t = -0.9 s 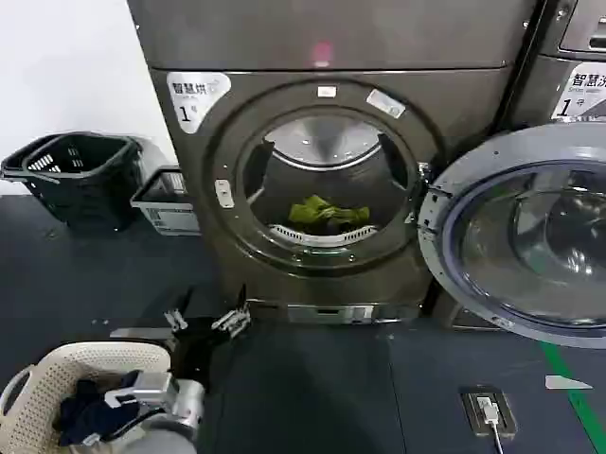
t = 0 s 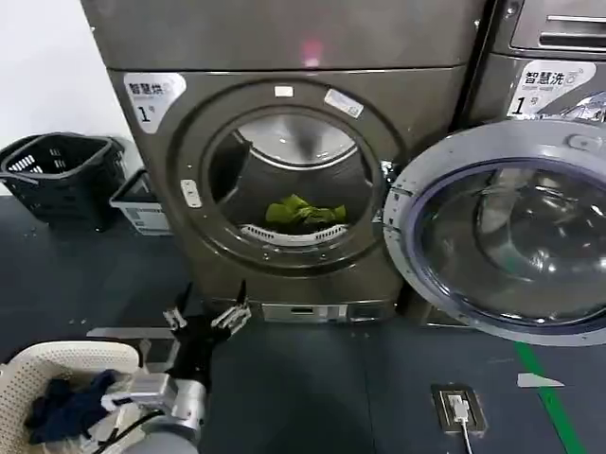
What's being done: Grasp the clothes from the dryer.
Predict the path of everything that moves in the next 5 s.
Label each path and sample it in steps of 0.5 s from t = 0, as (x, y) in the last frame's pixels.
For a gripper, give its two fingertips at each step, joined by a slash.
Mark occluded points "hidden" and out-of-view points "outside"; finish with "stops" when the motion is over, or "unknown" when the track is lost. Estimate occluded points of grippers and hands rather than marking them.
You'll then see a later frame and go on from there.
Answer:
yellow-green cloth: (303, 213) (285, 213) (275, 214) (278, 221) (279, 228) (280, 235) (280, 240) stops
black two-finger gripper: (190, 282)/(243, 279) (190, 281)/(244, 277) (190, 280)/(245, 278) (190, 274)/(245, 275) (197, 255)/(249, 254) (204, 236)/(253, 234) (216, 216)/(260, 215) (237, 198)/(273, 205) (237, 218)/(267, 219) (244, 232)/(266, 229) (262, 228)/(269, 224)

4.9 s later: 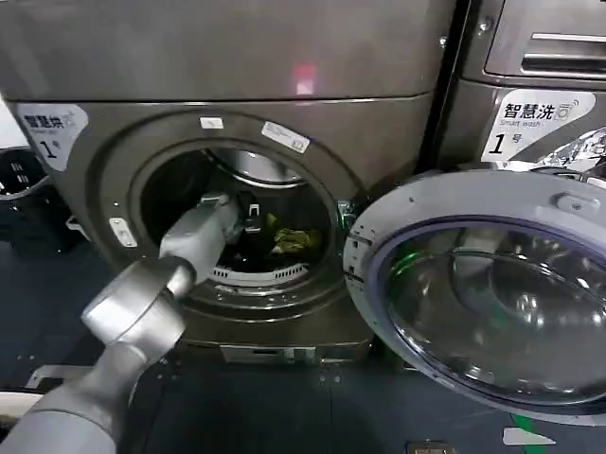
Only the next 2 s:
yellow-green cloth: (283, 239) (288, 233) (283, 220) (271, 209) (270, 214)
black two-finger gripper: (259, 231)/(267, 227) (270, 217)/(278, 214) (266, 190)/(273, 190) (245, 165)/(253, 166) (238, 167)/(245, 169)

